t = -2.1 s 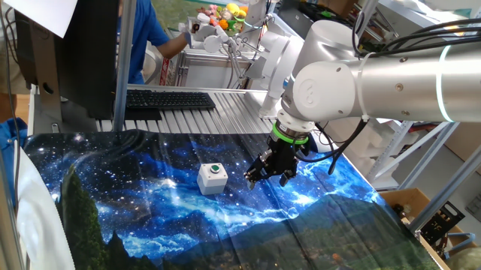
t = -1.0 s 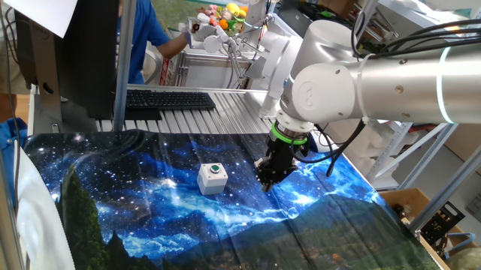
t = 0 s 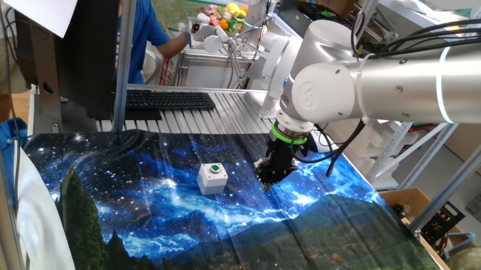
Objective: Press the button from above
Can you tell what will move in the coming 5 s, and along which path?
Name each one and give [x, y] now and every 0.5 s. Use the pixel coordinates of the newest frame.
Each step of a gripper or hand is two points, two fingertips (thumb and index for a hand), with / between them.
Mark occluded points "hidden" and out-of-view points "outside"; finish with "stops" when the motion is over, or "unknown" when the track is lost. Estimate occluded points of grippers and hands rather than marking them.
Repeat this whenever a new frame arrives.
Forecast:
black robot gripper: [265, 191]/[267, 191] [265, 191]/[267, 191] [265, 191]/[267, 191] [265, 191]/[267, 191] [262, 191]/[269, 191] [260, 191]/[271, 191] [261, 191]/[268, 191] [259, 187]/[261, 187] [249, 179]/[252, 179] [242, 174]/[244, 174] [238, 170]/[240, 170]
operator's hand: [192, 30]/[197, 27] [192, 30]/[197, 27] [192, 30]/[197, 27] [192, 30]/[197, 27] [192, 30]/[197, 27] [192, 30]/[197, 27] [192, 29]/[196, 26] [189, 27]/[193, 24] [183, 24]/[188, 21] [180, 22]/[184, 19] [177, 20]/[182, 17]

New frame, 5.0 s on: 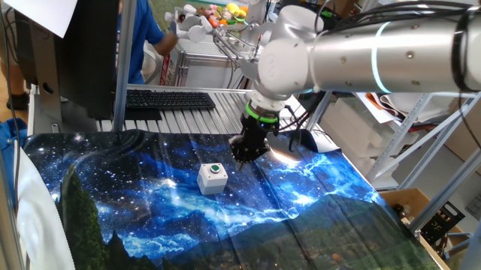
operator's hand: [177, 20]/[182, 17] [177, 18]/[181, 15] [177, 18]/[181, 15] [177, 18]/[181, 15] [177, 18]/[181, 15] [174, 23]/[179, 20] [172, 28]/[177, 24] [178, 35]/[183, 32] [182, 40]/[188, 38] stops

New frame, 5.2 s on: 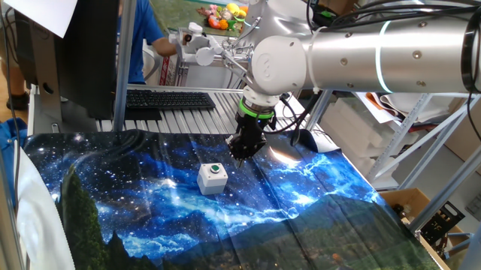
black robot gripper: [237, 167]/[239, 167] [235, 171]/[237, 171] [233, 175]/[235, 175] [230, 172]/[232, 172] [227, 161]/[229, 161] [225, 154]/[227, 154] [223, 136]/[226, 136] [222, 135]/[225, 135] [222, 138]/[225, 138] stops
operator's hand: [182, 40]/[188, 38] [181, 44]/[187, 41] [180, 47]/[186, 44] [178, 44]/[184, 41] [177, 37]/[183, 33] [175, 32]/[181, 29] [175, 26]/[180, 22] stops

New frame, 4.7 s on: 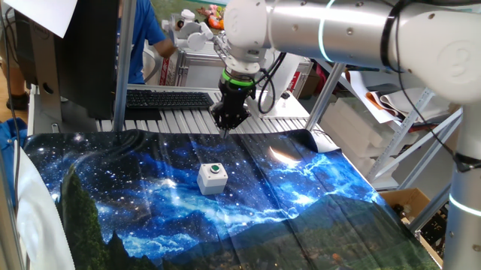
black robot gripper: [221, 138]/[224, 138] [222, 141]/[225, 141] [222, 145]/[225, 145] [219, 152]/[222, 152] [217, 158]/[220, 158] [217, 160]/[220, 160] [217, 162]/[220, 162] [216, 161]/[219, 161] stops
operator's hand: [174, 28]/[180, 24] [174, 29]/[180, 25] [174, 33]/[180, 29] [173, 39]/[179, 35] [173, 44]/[179, 41] [173, 45]/[179, 42] [173, 47]/[179, 44] [173, 46]/[179, 43] stops

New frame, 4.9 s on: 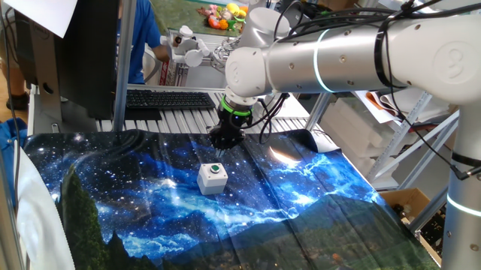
operator's hand: [172, 43]/[178, 40] [172, 43]/[178, 40] [171, 43]/[177, 39] [171, 43]/[177, 39] [172, 41]/[178, 38] [173, 35]/[178, 31] [174, 28]/[180, 24] [177, 20]/[183, 16] stops

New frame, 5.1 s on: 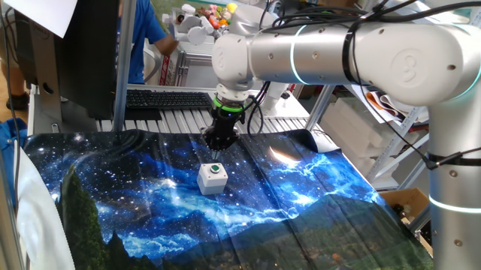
operator's hand: [175, 22]/[180, 19] [176, 25]/[181, 21] [176, 26]/[181, 22] [176, 28]/[182, 24] [177, 28]/[182, 25] [178, 25]/[183, 21] [178, 23]/[184, 19] [179, 22]/[184, 18] [177, 22]/[182, 18] [184, 68]/[192, 70] [188, 91]/[197, 95]

